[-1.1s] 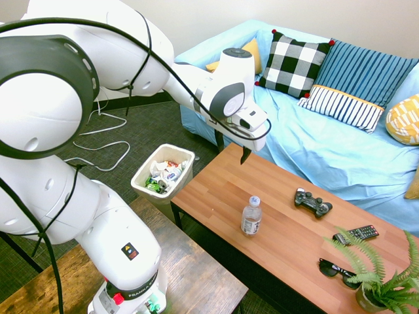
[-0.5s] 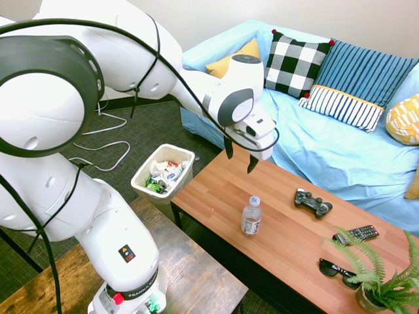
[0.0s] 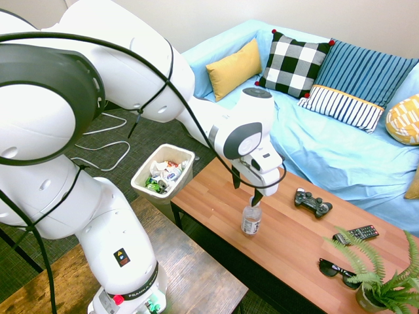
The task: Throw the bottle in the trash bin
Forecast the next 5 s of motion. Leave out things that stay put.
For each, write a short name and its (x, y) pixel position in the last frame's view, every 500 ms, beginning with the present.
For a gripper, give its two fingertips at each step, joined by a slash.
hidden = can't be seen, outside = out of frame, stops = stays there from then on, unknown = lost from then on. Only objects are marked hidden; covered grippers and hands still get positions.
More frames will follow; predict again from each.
clear plastic water bottle: (251, 217) (251, 217) (251, 217) (251, 217) (251, 216) (250, 200) (236, 164) (204, 154) (172, 143) (165, 144) (164, 153)
gripper: (254, 202)/(239, 186) (256, 216)/(243, 198) (259, 215)/(246, 198) (260, 212)/(248, 195) (257, 208)/(249, 197) (259, 201)/(254, 195) (233, 139)/(228, 135) (184, 112)/(179, 110) (159, 123)/(155, 122) (161, 132)/(157, 131) (162, 131)/(158, 130)

